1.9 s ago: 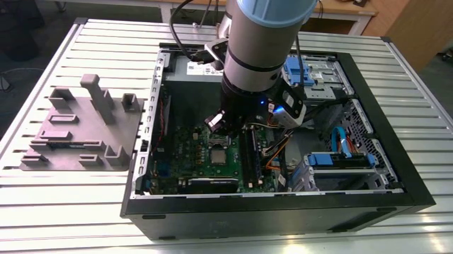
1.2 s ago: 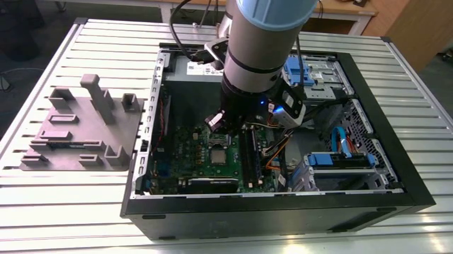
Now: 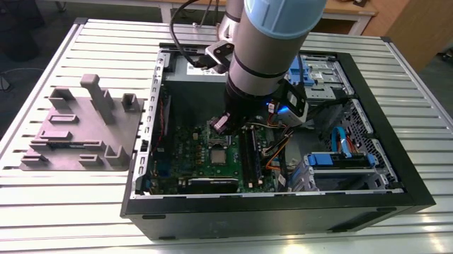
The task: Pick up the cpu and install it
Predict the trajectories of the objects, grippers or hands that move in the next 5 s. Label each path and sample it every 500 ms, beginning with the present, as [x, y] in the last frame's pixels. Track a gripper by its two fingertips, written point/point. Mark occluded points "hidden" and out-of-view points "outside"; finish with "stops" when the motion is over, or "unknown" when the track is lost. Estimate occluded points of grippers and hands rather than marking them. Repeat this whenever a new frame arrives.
gripper: [235, 134]/[235, 135] [238, 133]/[238, 133] [238, 133]/[238, 133] [238, 133]/[238, 133] [240, 130]/[240, 130] [240, 128]/[240, 128] [240, 128]/[240, 128] [240, 128]/[240, 128] [240, 128]/[240, 128] [239, 129]/[239, 129] [240, 124]/[240, 124]

